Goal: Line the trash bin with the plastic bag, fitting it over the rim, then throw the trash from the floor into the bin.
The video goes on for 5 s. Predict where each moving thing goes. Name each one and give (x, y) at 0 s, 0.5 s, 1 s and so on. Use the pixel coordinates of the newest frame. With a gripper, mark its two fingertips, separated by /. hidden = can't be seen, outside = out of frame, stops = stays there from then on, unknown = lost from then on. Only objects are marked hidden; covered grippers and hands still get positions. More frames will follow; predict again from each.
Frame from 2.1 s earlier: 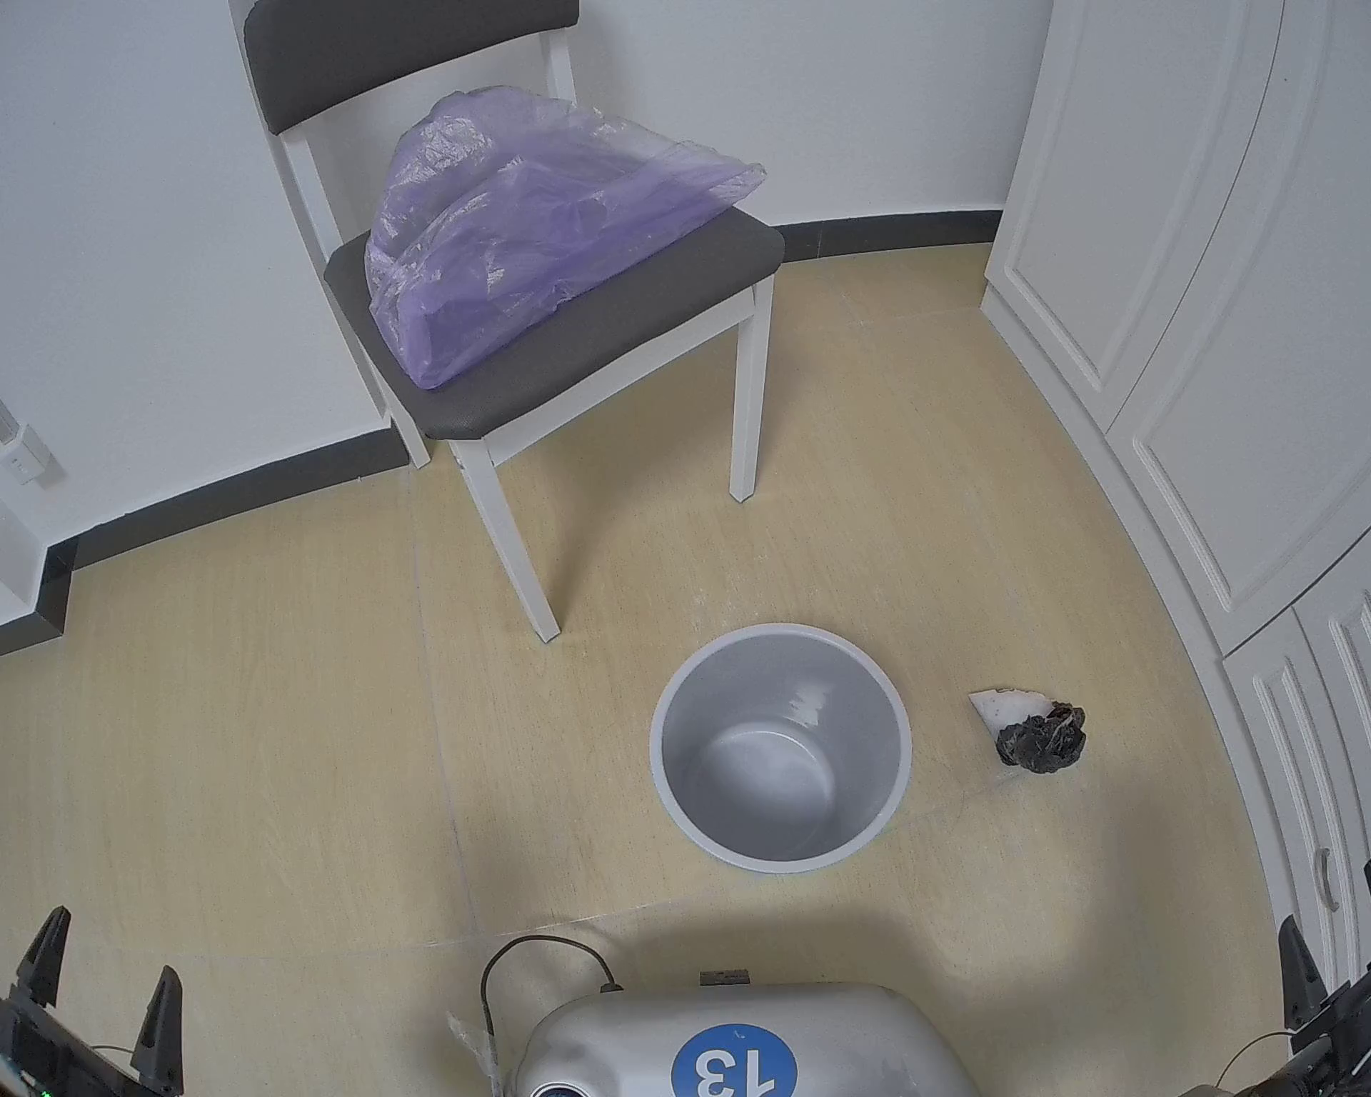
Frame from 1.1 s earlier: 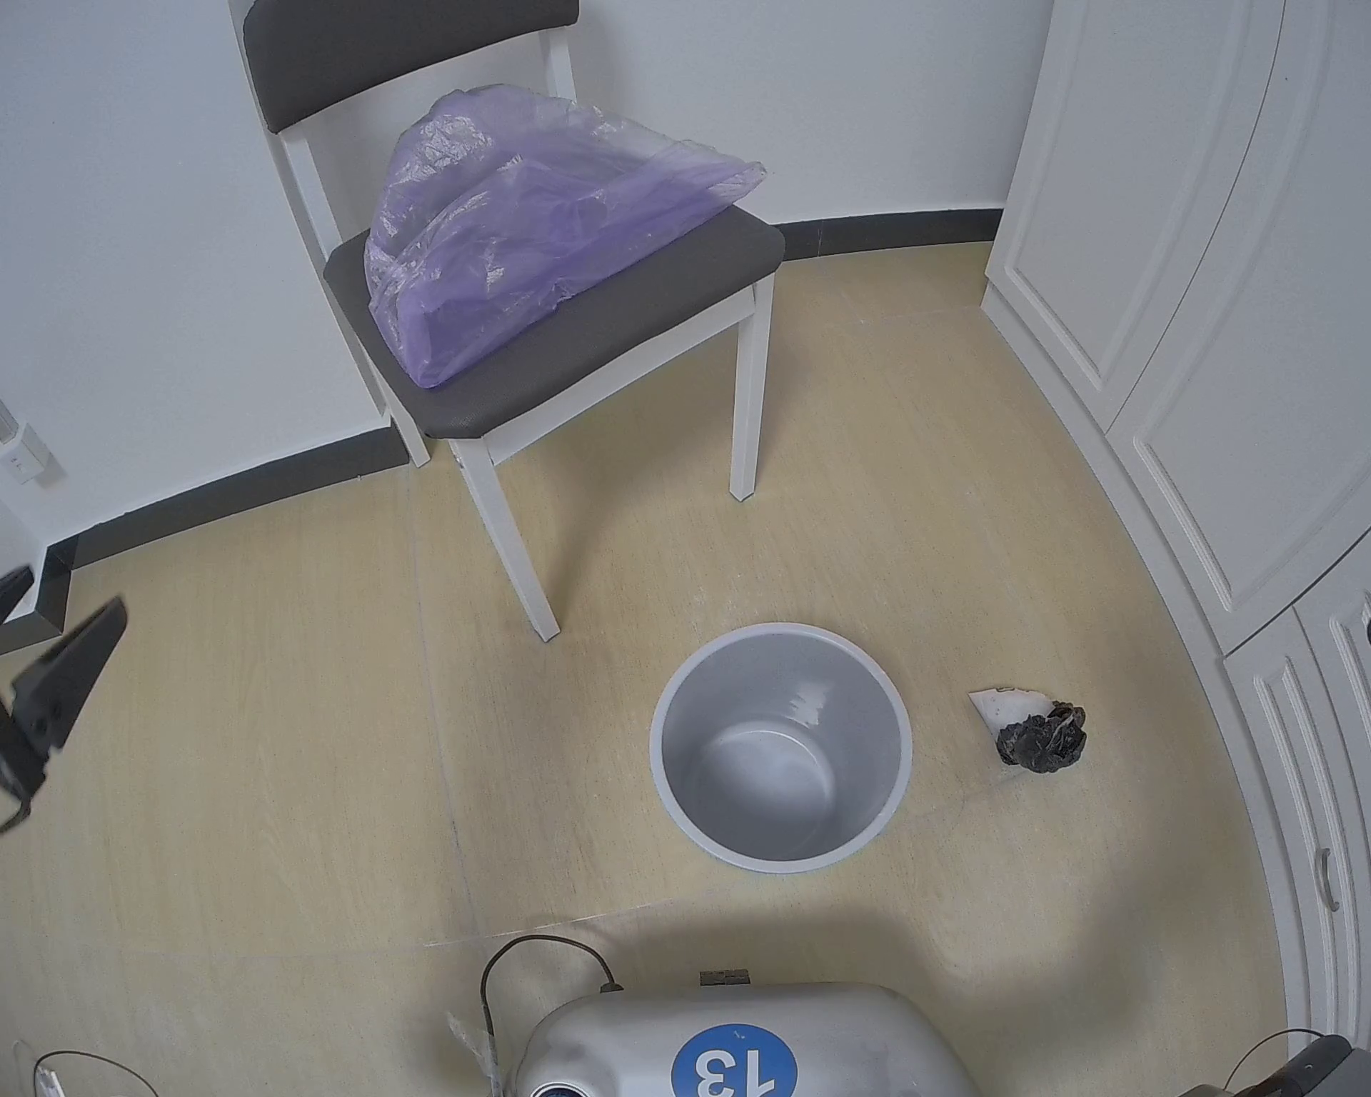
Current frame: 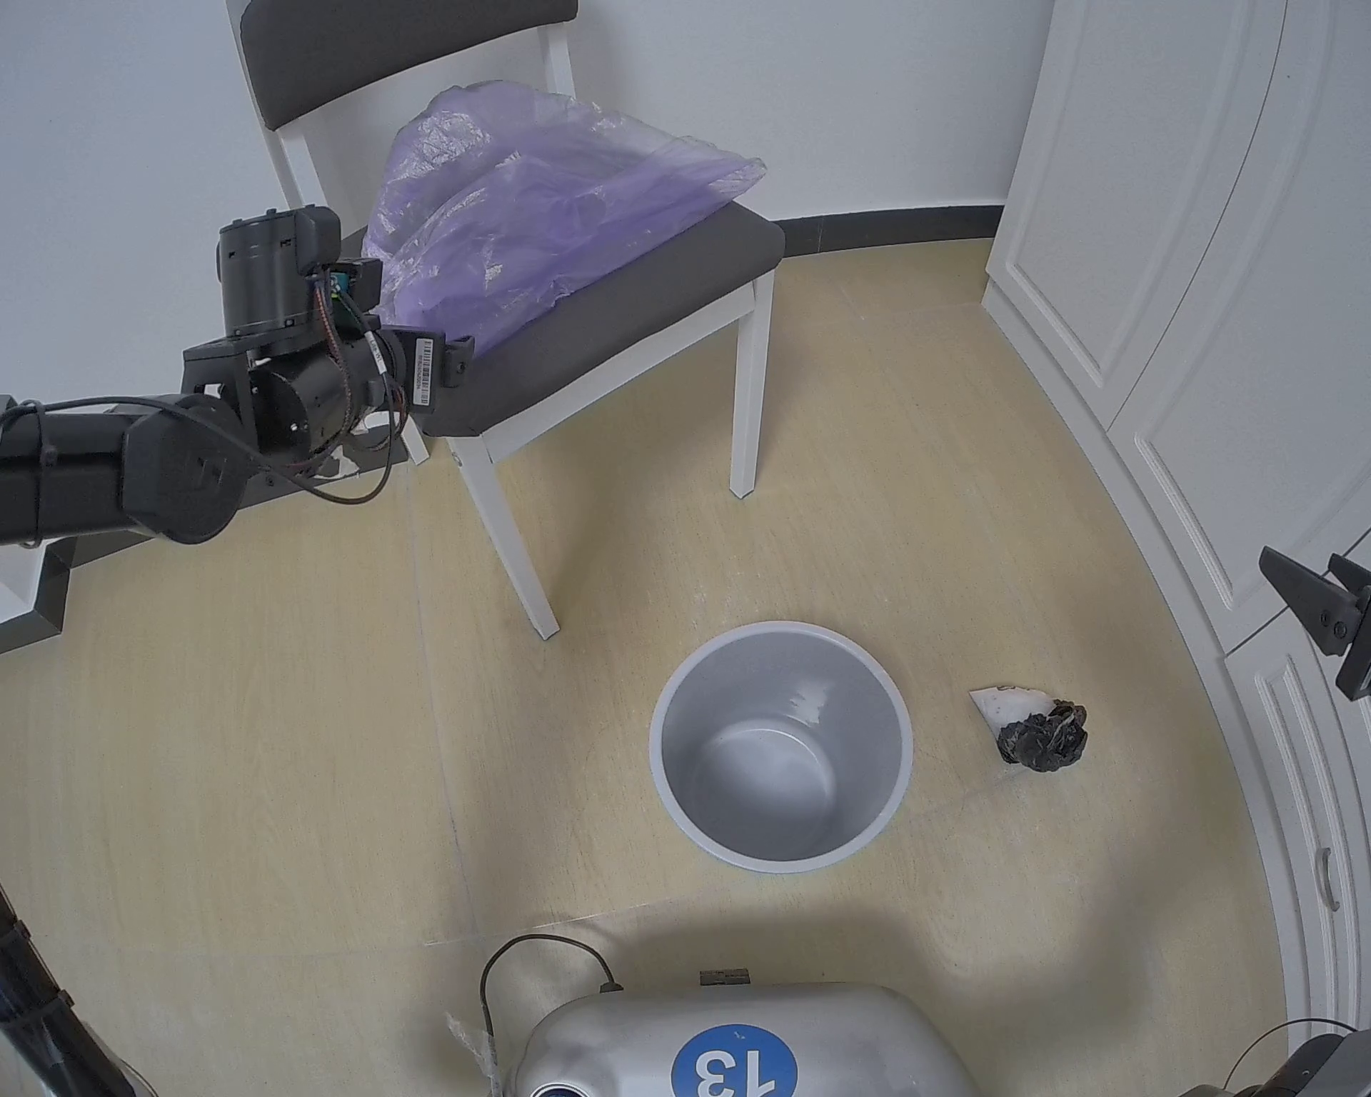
purple plastic bag: (527, 221) (527, 221) (527, 221) (529, 208) (553, 197) (593, 256) (674, 357) (748, 404) (770, 390) (785, 371) (767, 328)
robot's left gripper: (351, 339)/(467, 352) (343, 325)/(454, 344) (361, 329)/(439, 343) (394, 311)/(400, 312) (521, 207)/(529, 209) (571, 53)/(581, 57) (702, 19)/(714, 25) outside outside outside outside
robot's right gripper: (1273, 553)/(1336, 562) (1274, 545)/(1337, 555) (1275, 533)/(1336, 547) (1256, 523)/(1319, 537) (1204, 537)/(1274, 543) (1185, 559)/(1260, 559) (1189, 549)/(1262, 557) (1184, 553)/(1256, 564) (1197, 610)/(1251, 605) (1217, 732)/(1244, 673) (1226, 597)/(1267, 601)

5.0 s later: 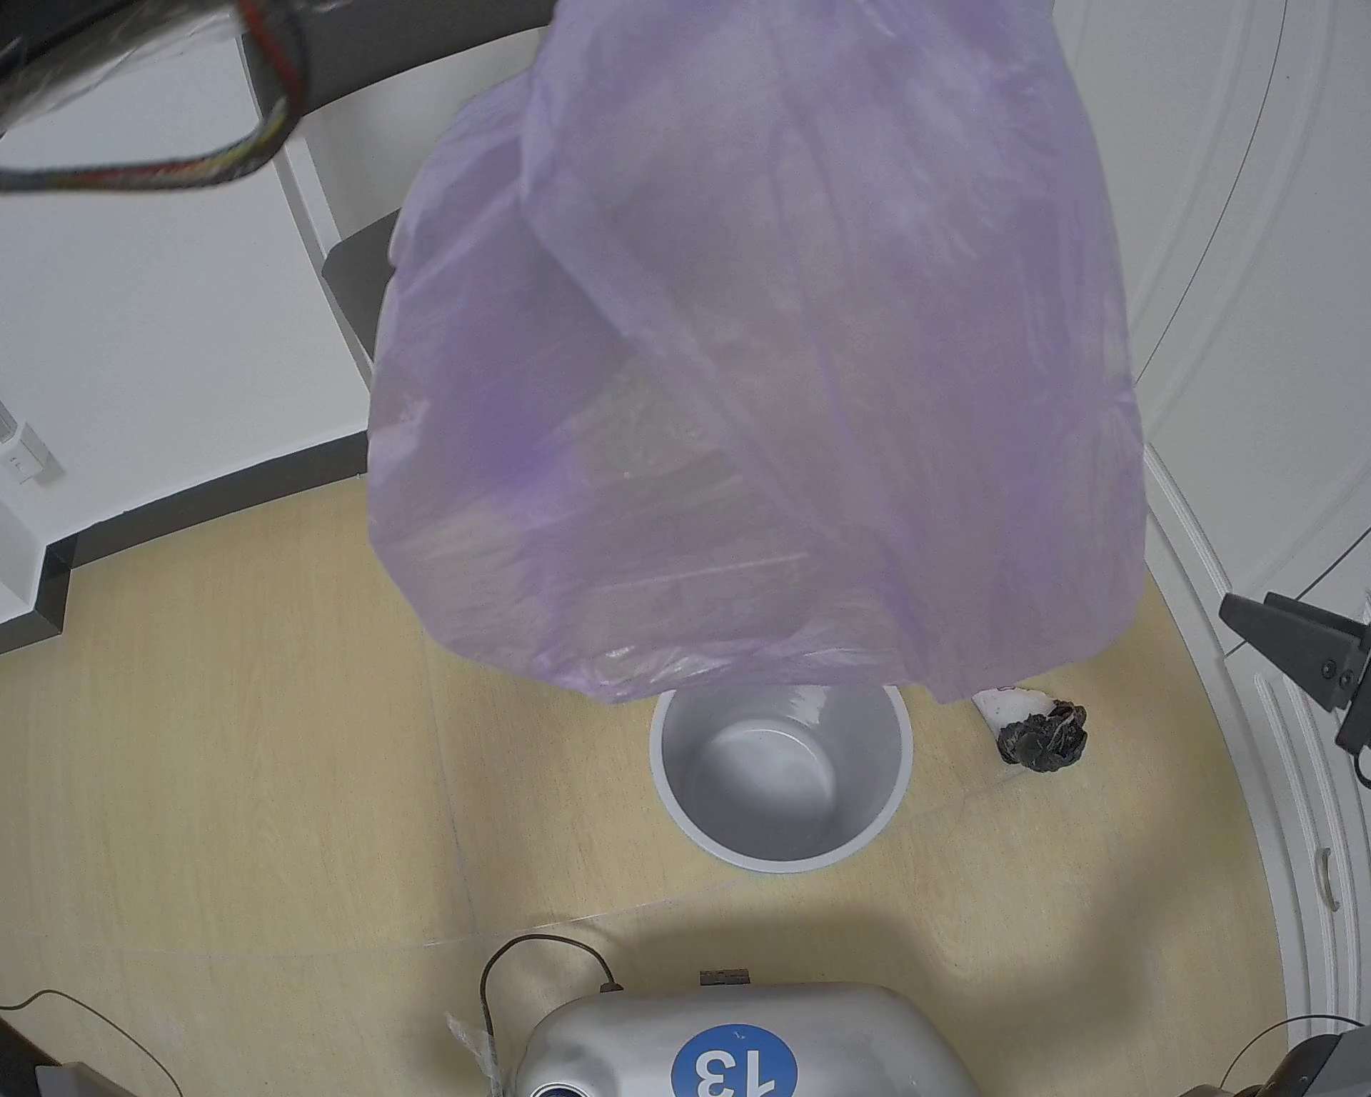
purple plastic bag: (767, 328) (782, 298) (782, 336) (779, 310) (784, 264) (817, 241) (858, 233) (870, 273) (820, 428) (826, 579) (838, 656)
robot's left gripper: outside outside outside outside outside outside outside outside (716, 68)/(730, 76) (522, 456)/(531, 462) (602, 580)/(612, 584)
robot's right gripper: (1226, 597)/(1267, 601) (1123, 548)/(1169, 599) (1074, 626)/(1124, 659) (1045, 678)/(1101, 699) (1034, 693)/(1080, 719) (1033, 664)/(1073, 697) (1039, 666)/(1076, 697) (1083, 661)/(1084, 662) (1148, 664)/(1151, 663) (1161, 674)/(1165, 671) (1075, 618)/(1080, 615)

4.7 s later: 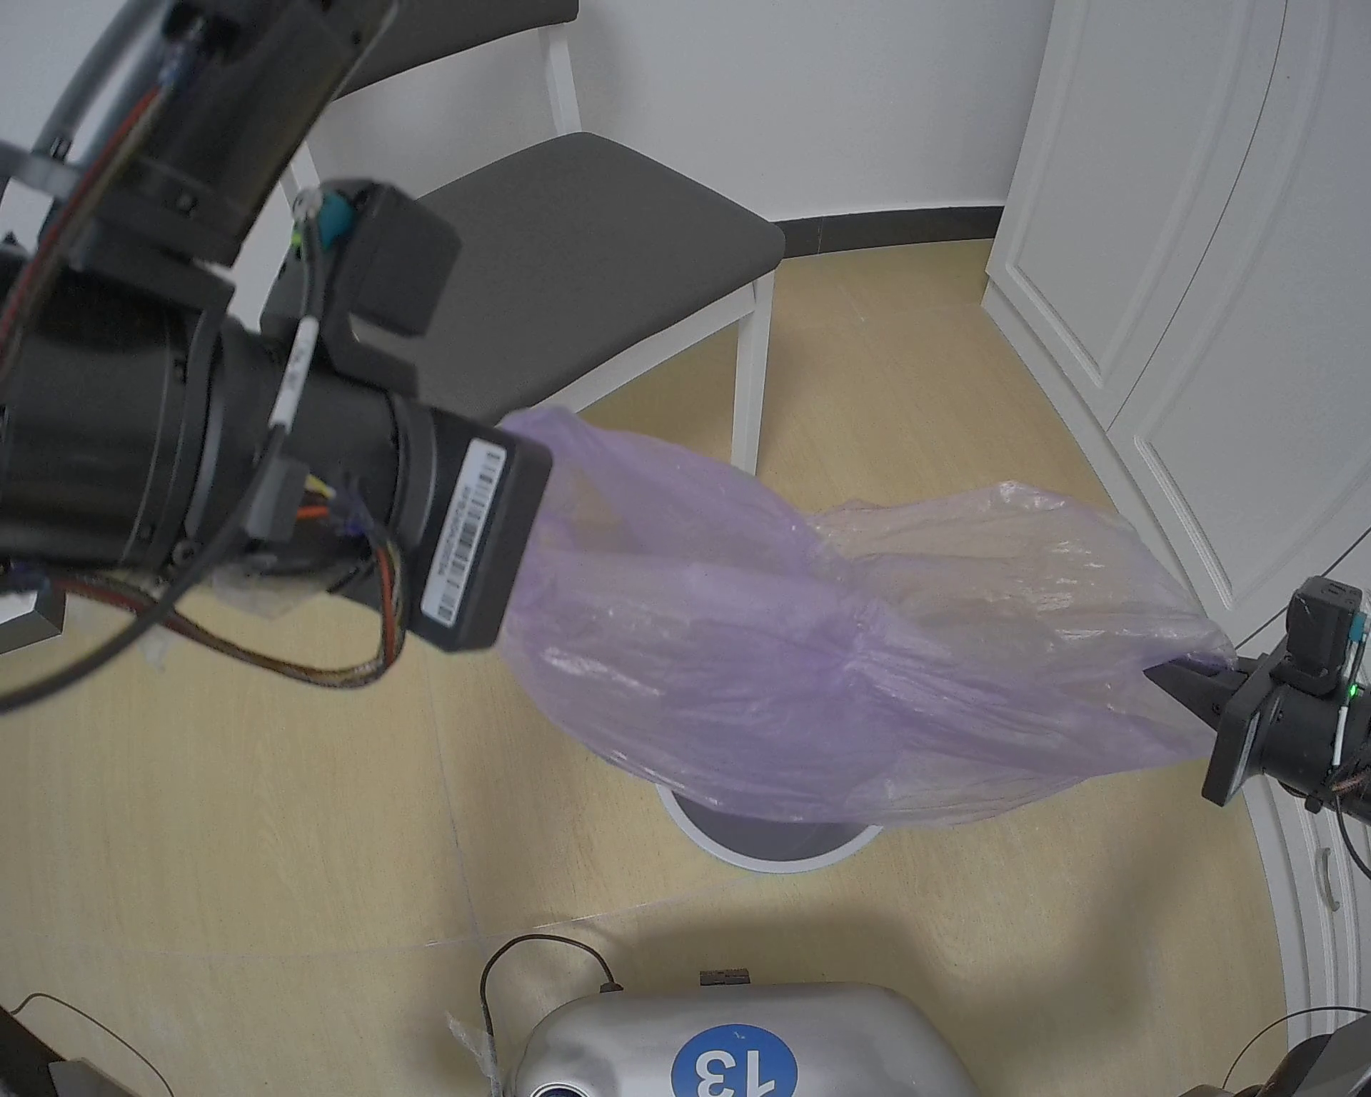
purple plastic bag: (835, 636) (840, 669) (816, 676) (792, 683) (796, 691) (820, 701) (838, 716) (816, 731) (803, 738) (796, 740) (791, 743)
robot's left gripper: (529, 552)/(539, 557) (676, 567)/(686, 570) (796, 568)/(804, 571) (822, 585)/(830, 587) (829, 593)/(836, 595) (875, 610)/(881, 612) (875, 610)/(881, 611) (759, 653)/(764, 653) (692, 670)/(697, 671) (704, 653)/(709, 653) (726, 690)/(731, 691)
robot's right gripper: (1146, 652)/(1150, 649) (1021, 595)/(1026, 591) (908, 611)/(913, 606) (868, 639)/(873, 635) (887, 642)/(891, 638) (926, 650)/(930, 646) (950, 664)/(954, 660) (888, 661)/(892, 657) (809, 653)/(813, 649) (788, 671)/(792, 667) (873, 655)/(877, 652)

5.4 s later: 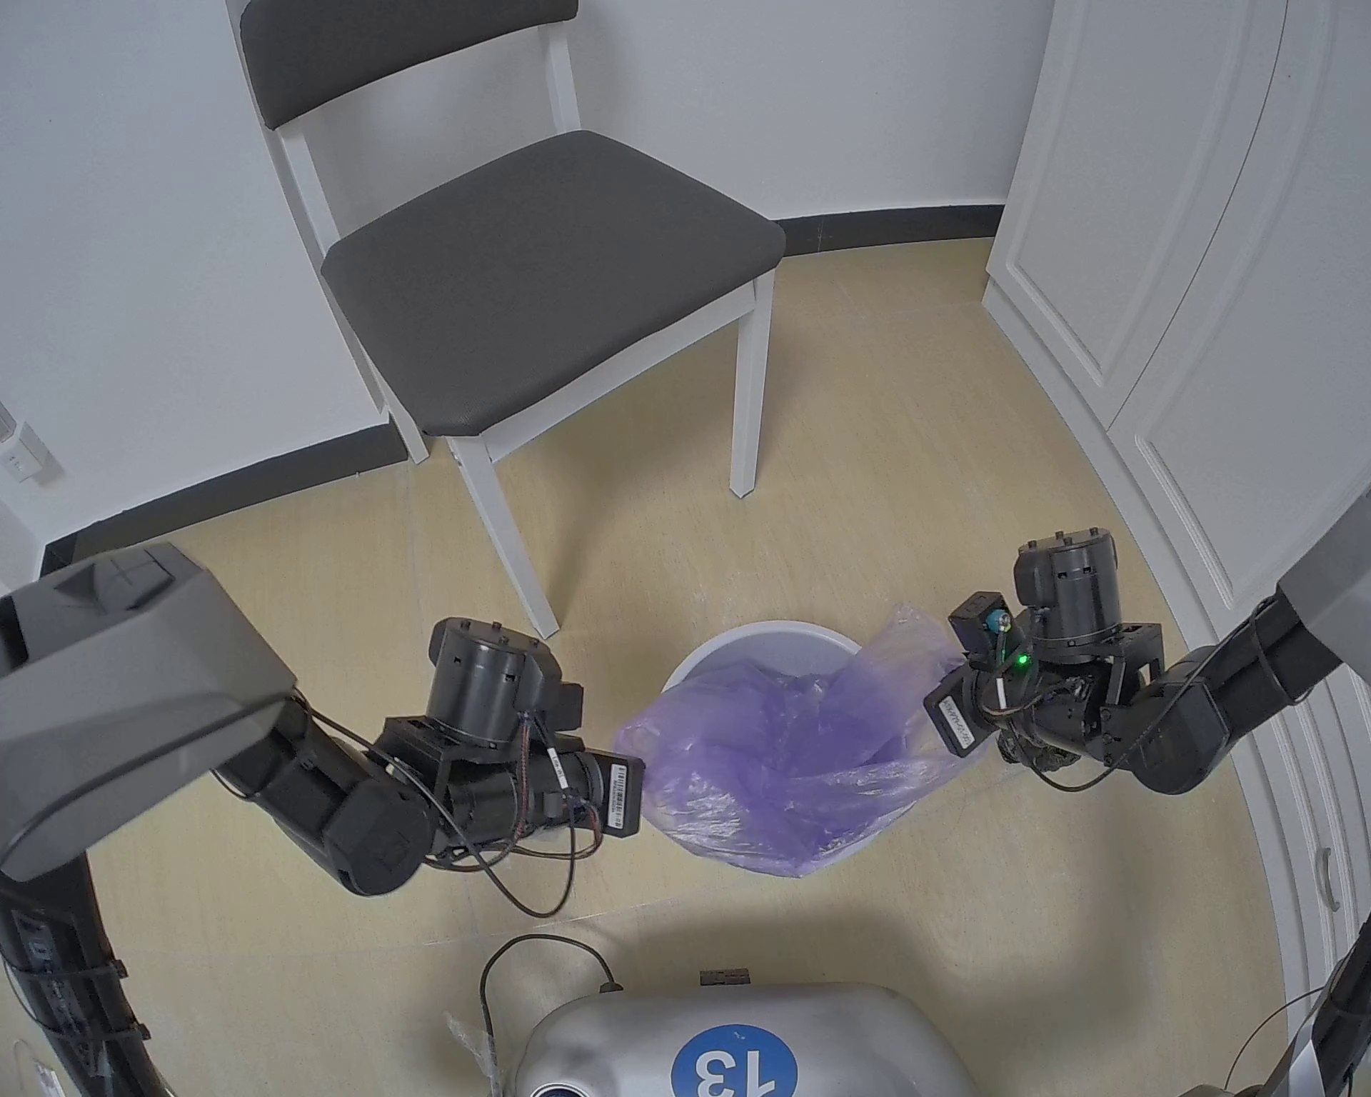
purple plastic bag: (795, 750) (805, 769) (802, 778) (798, 778) (795, 784) (793, 793) (797, 754) (798, 768) (799, 783) (793, 799) (784, 804)
robot's left gripper: (629, 778)/(634, 779) (595, 769)/(600, 770) (579, 816)/(584, 818) (602, 788)/(607, 789) (620, 779)/(624, 780) (585, 816)/(590, 817) (631, 710)/(636, 711) (639, 703)/(644, 704) (627, 770)/(631, 772) (625, 800)/(629, 802) (601, 794)/(605, 796)
robot's right gripper: (949, 671)/(953, 667) (1025, 727)/(1029, 724) (1039, 756)/(1042, 752) (1013, 758)/(1017, 754) (991, 779)/(995, 776) (1020, 810)/(1024, 806) (999, 739)/(1002, 736) (1005, 730)/(1008, 727) (1003, 787)/(1006, 784) (999, 830)/(1002, 827) (1000, 859)/(1004, 855)

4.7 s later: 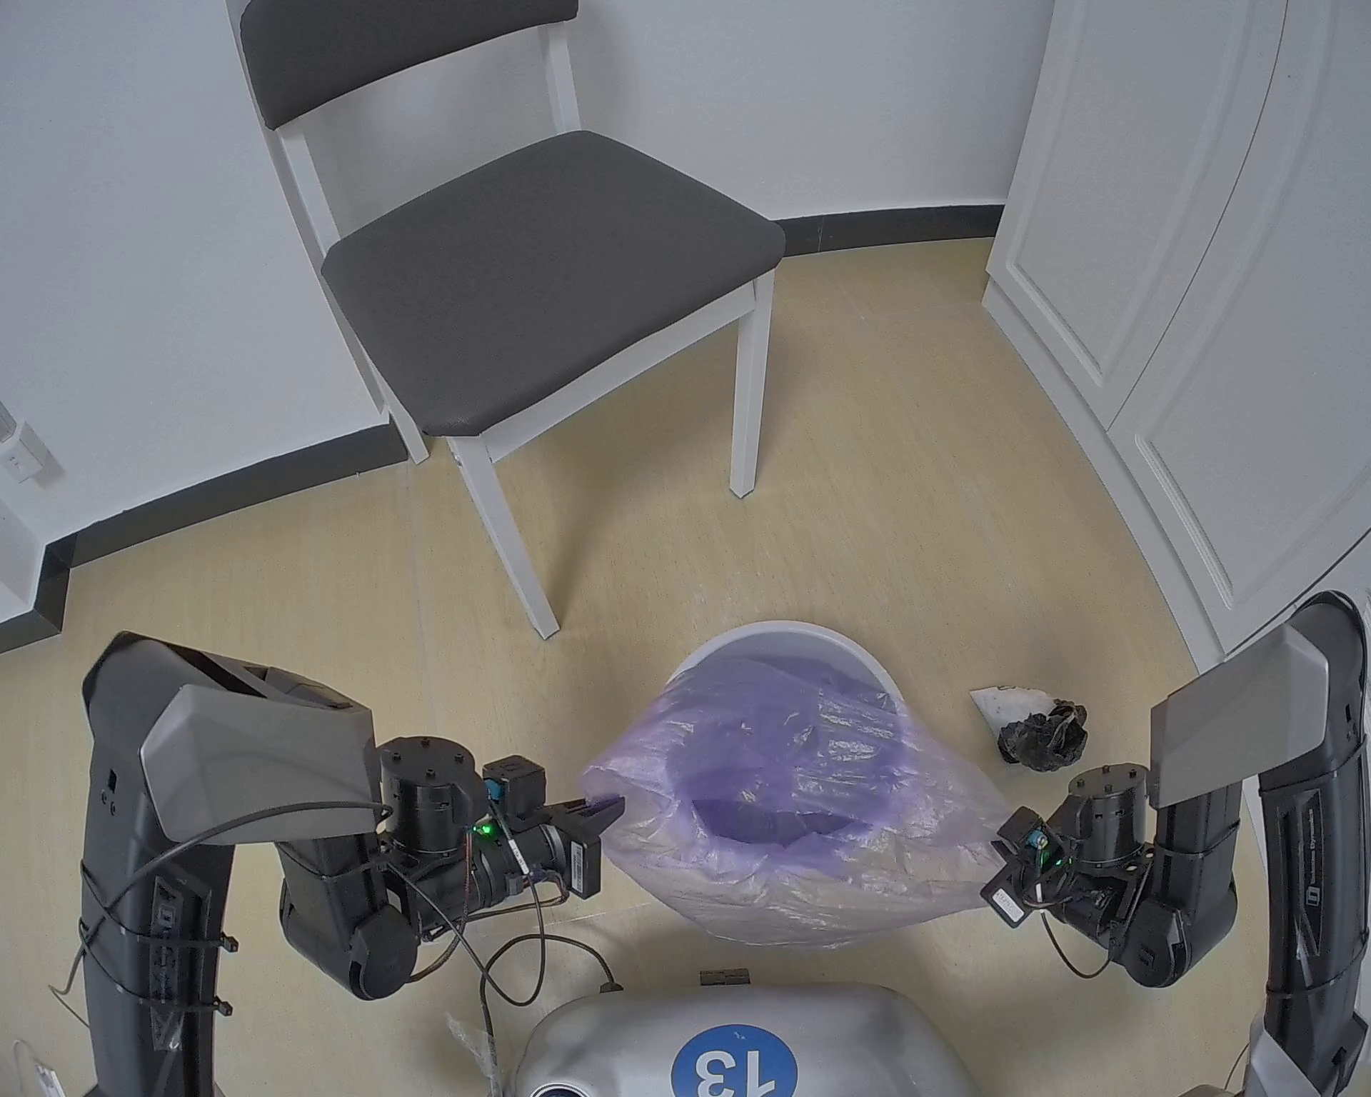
purple plastic bag: (788, 806) (782, 803) (793, 800) (796, 796) (791, 800) (789, 801) (788, 801) (788, 801) (788, 799) (793, 787) (800, 751)
robot's left gripper: (617, 809)/(621, 811) (607, 782)/(611, 785) (627, 772)/(631, 774) (632, 750)/(636, 753) (574, 743)/(659, 787) (570, 759)/(654, 802) (569, 768)/(653, 811) (570, 779)/(654, 822) (568, 779)/(652, 822) (561, 771)/(646, 813) (548, 721)/(635, 758)
robot's right gripper: (998, 844)/(1001, 840) (981, 881)/(1020, 841) (953, 859)/(1028, 776) (893, 815)/(971, 722) (866, 795)/(937, 708) (867, 790)/(929, 724) (899, 771)/(902, 767) (915, 838)/(979, 756) (928, 808)/(939, 794) (926, 759)/(929, 756) (925, 652)/(928, 648)

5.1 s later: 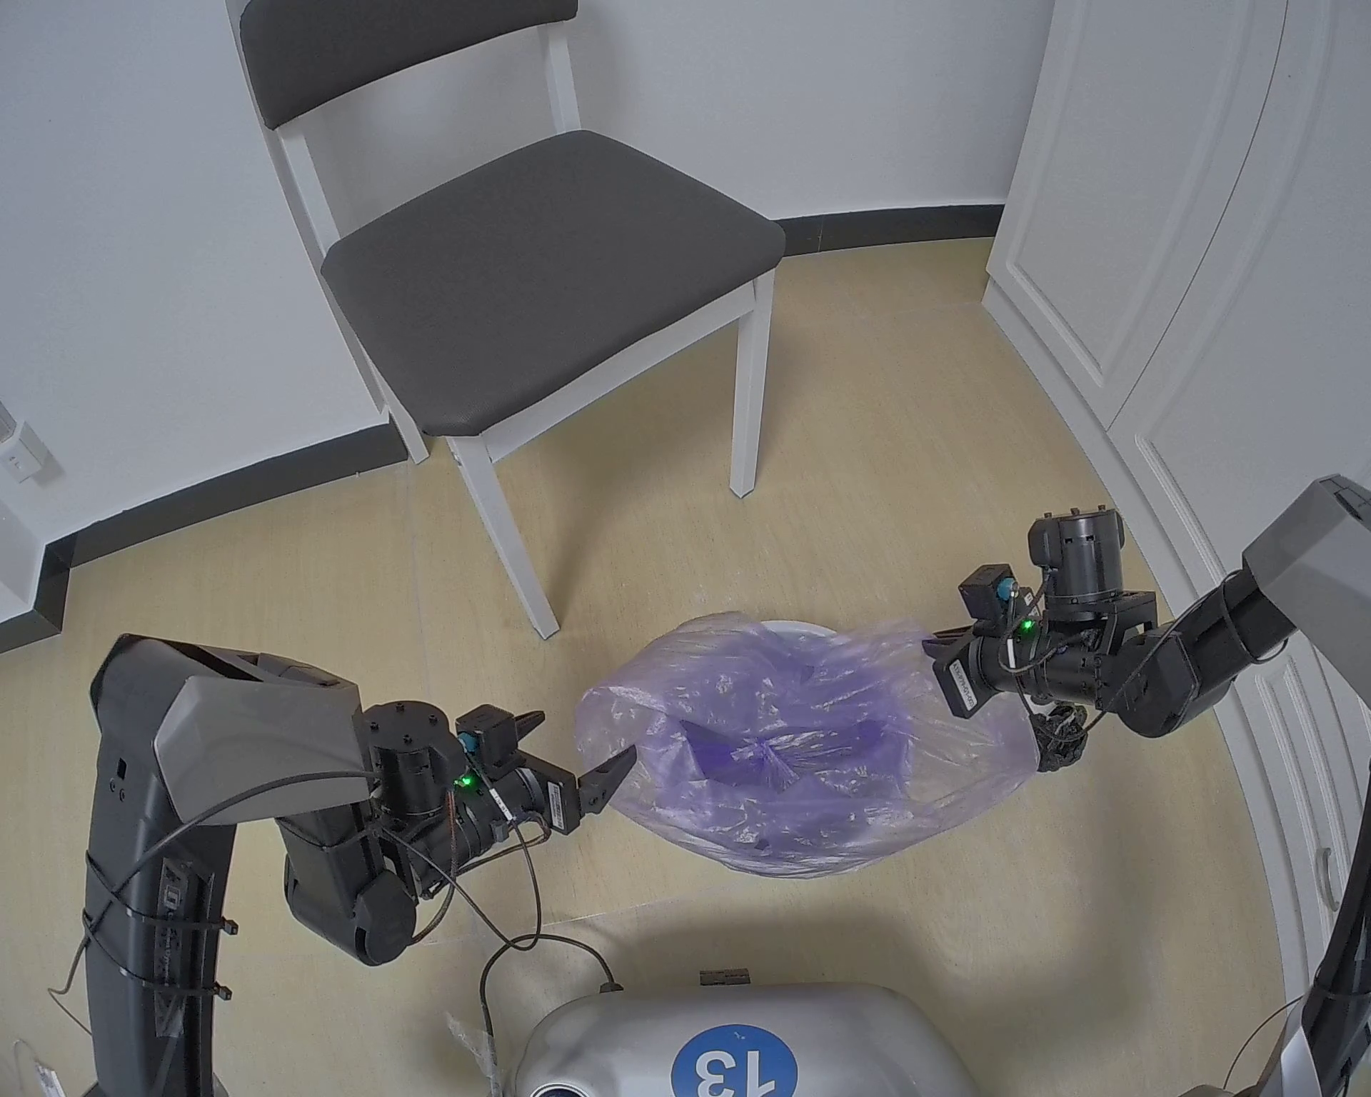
purple plastic bag: (801, 743) (816, 722) (805, 716) (805, 725) (805, 729) (805, 729) (805, 729) (805, 729) stops
robot's left gripper: (547, 723)/(634, 760) (548, 736)/(635, 774) (556, 737)/(646, 776) (560, 746)/(651, 788) (554, 744)/(647, 787) (548, 725)/(646, 766) (563, 733)/(671, 777) (615, 721)/(717, 771) (600, 646)/(701, 679) (572, 604)/(671, 627) (561, 620)/(655, 642)
robot's right gripper: (928, 642)/(931, 639) (930, 586)/(934, 584) (893, 553)/(897, 551) (848, 588)/(916, 557) (852, 545)/(936, 505) (889, 566)/(975, 524) (902, 617)/(987, 566) (879, 669)/(956, 602) (881, 639)/(957, 581) (889, 624)/(966, 582) (883, 636)/(960, 601)

